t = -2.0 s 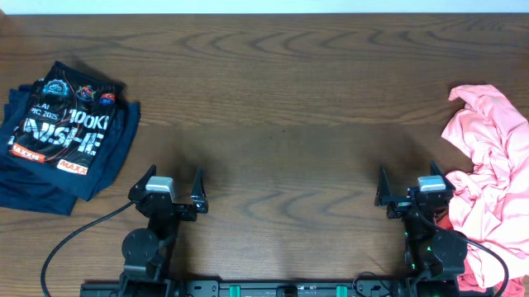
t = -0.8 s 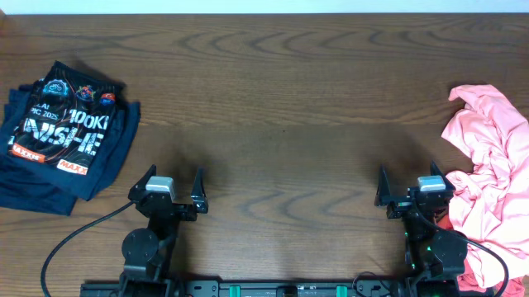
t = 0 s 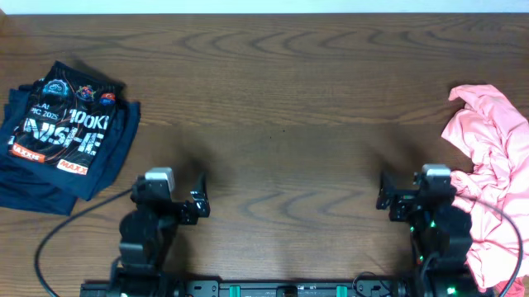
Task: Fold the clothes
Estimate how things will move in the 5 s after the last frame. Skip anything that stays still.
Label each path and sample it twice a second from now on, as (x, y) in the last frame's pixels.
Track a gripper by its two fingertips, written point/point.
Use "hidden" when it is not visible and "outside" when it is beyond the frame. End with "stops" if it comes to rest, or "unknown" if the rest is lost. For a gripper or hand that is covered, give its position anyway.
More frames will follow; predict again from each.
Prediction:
pink t-shirt: (494, 183) (494, 183) (494, 183) (485, 174) (401, 142) (338, 133) (336, 133) (336, 133) (331, 134) (241, 125) (238, 125)
robot's left gripper: (163, 175)/(203, 176) (162, 172)/(203, 169) (165, 173)/(206, 170) (165, 167)/(206, 164) (165, 163)/(206, 161) (166, 158)/(206, 153) (202, 156)/(236, 149) (255, 167)/(278, 166) (233, 158)/(233, 158) (160, 111)/(192, 96) (201, 183)/(235, 167)
robot's right gripper: (383, 172)/(426, 172) (406, 164)/(448, 173) (440, 200)/(463, 210) (474, 139)/(474, 139) (343, 103)/(343, 103) (294, 109)/(331, 100) (382, 133)/(423, 144) (392, 141)/(432, 155) (390, 141)/(430, 155) stops

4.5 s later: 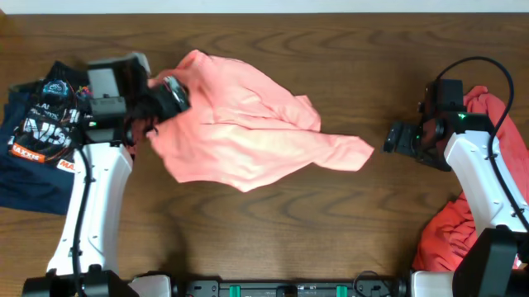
pink t-shirt: (241, 125) (238, 125) (234, 124) (232, 124) (228, 124) (228, 124) (252, 114) (318, 111) (332, 82) (345, 53) (339, 86)
robot's left gripper: (160, 111)/(192, 96) (201, 183)/(235, 167) (239, 182)/(258, 172) (220, 174)/(221, 173) (214, 162)/(215, 162) (214, 164)/(214, 164) (211, 129)/(212, 128) (196, 87)/(197, 87) (214, 43)/(215, 43) outside (277, 111)/(278, 112)
robot's right gripper: (388, 144)/(428, 157) (388, 144)/(427, 158) (384, 145)/(423, 158) (360, 149)/(396, 160) (327, 175)/(357, 181) (340, 173)/(340, 173) (388, 113)/(388, 113) (461, 76)/(461, 76) (443, 51)/(443, 51) (507, 1)/(507, 1) (493, 115)/(493, 115)

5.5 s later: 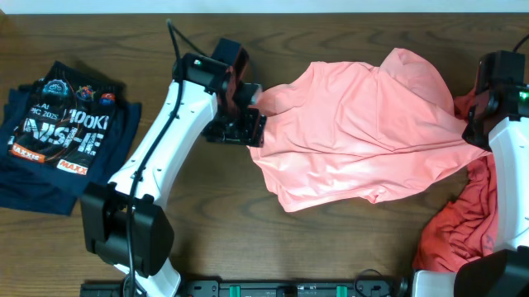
pink t-shirt: (361, 134) (362, 134) (355, 130) (351, 126) (351, 124) (351, 124) (349, 123) (329, 121) (327, 133) (338, 140) (349, 86)
robot's left gripper: (233, 142)/(261, 145) (255, 169)/(283, 168) (261, 174)/(262, 174) (234, 87)/(235, 87) (239, 129)/(262, 127) (216, 156)/(244, 148) (248, 162)/(249, 161) (199, 113)/(200, 113) (124, 77)/(125, 77) (138, 46)/(139, 46) outside
robot's right gripper: (507, 144)/(507, 144) (506, 142)/(506, 142) (504, 143)/(504, 143) (499, 143)/(499, 143) (498, 145)/(498, 145) (497, 145)/(497, 145) (497, 146)/(497, 146) (476, 143)/(476, 143) outside outside outside

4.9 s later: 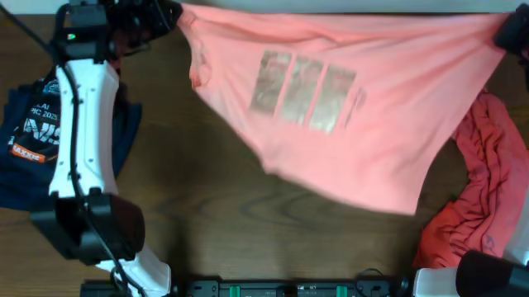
pink t-shirt: (350, 95) (343, 50) (335, 127) (333, 130) (336, 125) (337, 123) (337, 123) (338, 138) (337, 149) (335, 150) (332, 152)
robot's left gripper: (178, 4)/(178, 4) (188, 48)/(189, 48) (199, 163)/(200, 162) (195, 158)/(196, 158) (196, 132)/(197, 132) (189, 137)/(204, 130) (204, 143)/(219, 138) (209, 164)/(214, 162) (187, 180)/(194, 176) (202, 108)/(233, 104) (254, 86)/(283, 89)
robot's right gripper: (523, 13)/(523, 13) (527, 69)/(527, 69) (463, 183)/(463, 183) (464, 147)/(464, 147) (451, 117)/(451, 117) (430, 120)/(447, 130) (428, 149)/(444, 157) (426, 172)/(432, 175) (422, 196)/(433, 202) (430, 111)/(460, 123) (419, 96)/(454, 106)

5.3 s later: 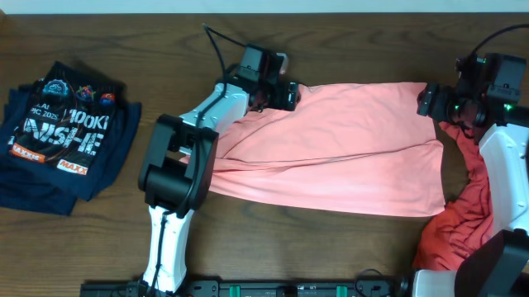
pink t-shirt: (331, 153) (331, 153) (331, 153) (331, 154) (331, 158) (322, 167) (317, 168) stops
robot's left gripper: (274, 92)/(301, 97) (295, 98)/(295, 98) (301, 99)/(301, 99) (299, 103)/(299, 103) (291, 117)/(292, 117) (281, 155)/(282, 155) (274, 175)/(288, 176) (238, 164)/(254, 165) (173, 149)/(200, 142) (181, 157)/(209, 149) (186, 164)/(210, 157)
robot's right gripper: (419, 97)/(453, 106) (414, 99)/(443, 107) (406, 81)/(433, 88) (416, 88)/(416, 88) (447, 101)/(447, 101) (455, 161)/(455, 161) (451, 176)/(461, 180) (446, 179)/(465, 185) (443, 177)/(465, 185) stops

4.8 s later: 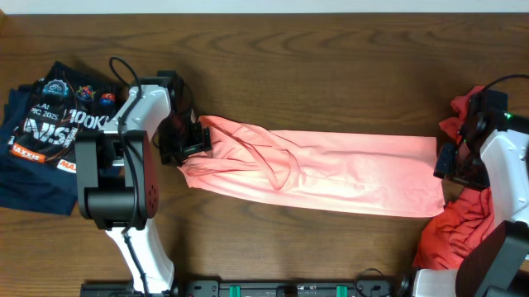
pink t-shirt: (316, 168) (315, 167) (314, 168) (311, 169) (314, 169) (331, 170) (336, 171) (336, 171) (336, 171) (334, 173) (328, 169)
robot's left gripper: (184, 164)/(211, 156) (192, 154)/(212, 148) (208, 148)/(209, 147) (178, 145)/(179, 145) (251, 153)/(252, 153) (322, 161)/(323, 162) (334, 157)/(345, 160) (271, 125)/(282, 125) (220, 118)/(231, 115) (217, 123)/(228, 120) (204, 129)/(216, 126)
robot's right gripper: (442, 176)/(465, 184) (442, 176)/(465, 184) (441, 176)/(464, 184) (441, 176)/(464, 184) (441, 176)/(464, 184) (441, 176)/(464, 185) (439, 177)/(462, 185) (426, 173)/(454, 183) (405, 173)/(429, 183) (412, 176)/(412, 176) (391, 154)/(391, 154)

